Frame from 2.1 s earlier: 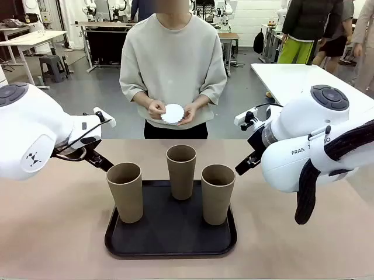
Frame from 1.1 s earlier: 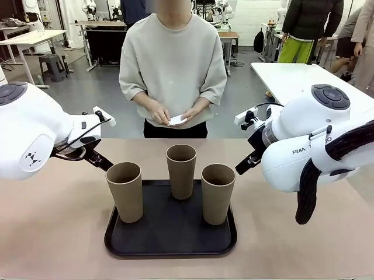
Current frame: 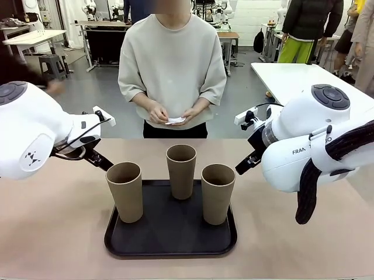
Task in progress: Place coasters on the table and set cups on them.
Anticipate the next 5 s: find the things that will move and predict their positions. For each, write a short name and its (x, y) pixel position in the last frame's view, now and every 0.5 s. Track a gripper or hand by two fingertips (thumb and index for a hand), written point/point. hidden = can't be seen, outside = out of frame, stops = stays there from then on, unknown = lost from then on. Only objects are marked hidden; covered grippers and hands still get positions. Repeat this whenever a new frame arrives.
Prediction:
white scalloped coaster: (176, 120) (175, 120) (174, 119) (175, 119) (175, 119) (175, 119) (176, 120) (176, 120) (172, 123) (170, 135) (168, 148)
stack of white scalloped coasters: (175, 121) (178, 121) (179, 120) (179, 120) (179, 120) (180, 120) (180, 120) (181, 121) stops
hand on the right: (182, 117)/(175, 124) (185, 118)/(176, 124) (184, 118)/(177, 123) (183, 118)/(177, 123) (183, 119)/(176, 123) (185, 119)/(177, 123) (185, 119)/(177, 123) (185, 119)/(178, 124) (190, 120)/(182, 124) stops
robot's left gripper: (112, 171)/(93, 158) (82, 148)/(60, 133) (55, 160)/(31, 145) (54, 161)/(31, 147) (40, 141)/(27, 153) (11, 133)/(3, 157) outside outside stops
robot's right gripper: (258, 158)/(239, 171) (286, 144)/(261, 153) (323, 163)/(292, 175) (324, 164)/(292, 175) (332, 165)/(316, 146) (371, 187)/(364, 153) outside outside stops

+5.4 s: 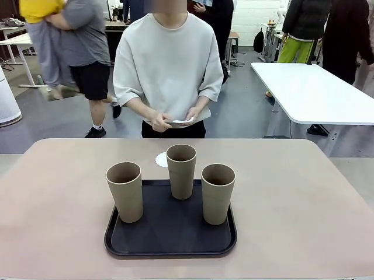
stack of white scalloped coasters: (182, 121) (167, 120) (165, 121) (168, 121) (175, 123) (179, 123) stops
hand on the left: (172, 119)/(171, 126) (160, 121)/(163, 127) (158, 121)/(162, 128) (162, 121)/(164, 127) (170, 122)/(169, 126) (173, 121)/(172, 126) stops
hand on the right: (187, 120)/(180, 124) (170, 117)/(162, 124) (168, 118)/(161, 125) (171, 118)/(164, 124) (178, 120)/(172, 126) (182, 121)/(176, 127) stops
robot's left gripper: outside outside outside (20, 158)/(19, 135) (24, 161)/(24, 136) (30, 159)/(34, 139) (48, 162)/(66, 144) (35, 176)/(60, 157) (33, 178)/(58, 159) (41, 174)/(63, 153) (54, 183)/(73, 162)

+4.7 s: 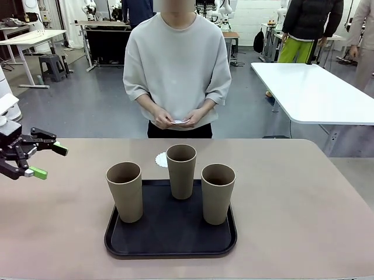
robot's left gripper: (47, 176)/(67, 154) (61, 183)/(78, 162) (74, 187)/(88, 166) (87, 191)/(101, 170) (93, 196)/(107, 175) (92, 196)/(106, 176) (97, 196)/(111, 175) (102, 196)/(116, 175) (109, 200)/(123, 180) (114, 204)/(129, 184) (119, 208)/(134, 188)

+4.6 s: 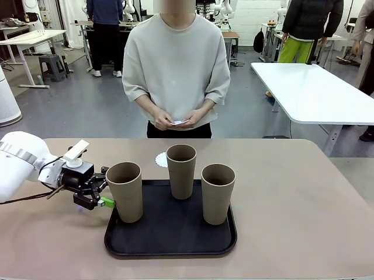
tall brown cup: (126, 192) (126, 192) (126, 192) (127, 192) (127, 190) (131, 170) (138, 138) (139, 137) (140, 131) (148, 99) (148, 90)
robot's left gripper: (115, 205)/(130, 185) (119, 209)/(135, 189) (122, 211)/(138, 191) (132, 206)/(138, 198) (126, 211)/(141, 193) (127, 187)/(142, 168) (141, 160)/(153, 143) (142, 158)/(153, 141) (142, 157)/(153, 140) (152, 112)/(160, 98) (152, 106)/(158, 95)

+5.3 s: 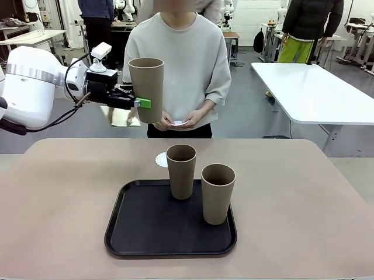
tall brown cup: (147, 90) (150, 94) (154, 97) (157, 102) (161, 112) (165, 121) (165, 124) (165, 127) (168, 133) (168, 137) (168, 139)
hand on the left: (174, 123)/(172, 127) (174, 123)/(172, 126) (174, 123)/(171, 126) (174, 122)/(171, 126) (171, 120)/(171, 125) stops
robot's left gripper: (151, 105)/(157, 94) (152, 105)/(157, 95) (152, 107)/(158, 98) (160, 112)/(164, 105) (164, 122)/(167, 115) (168, 133)/(171, 124) (167, 134)/(171, 125) (168, 139)/(172, 130) (170, 145)/(173, 136) (170, 148)/(174, 138) (170, 150)/(173, 141)

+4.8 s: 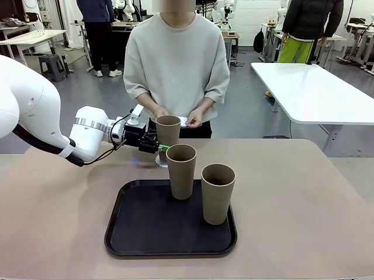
robot's left gripper: (170, 150)/(174, 140) (170, 150)/(173, 141) (170, 151)/(173, 142) (169, 152)/(172, 142) (167, 153)/(172, 142) (163, 156)/(169, 146) (159, 160)/(165, 149) (156, 158)/(161, 146) (142, 157)/(147, 144) (88, 146)/(90, 130) (82, 133)/(74, 121)

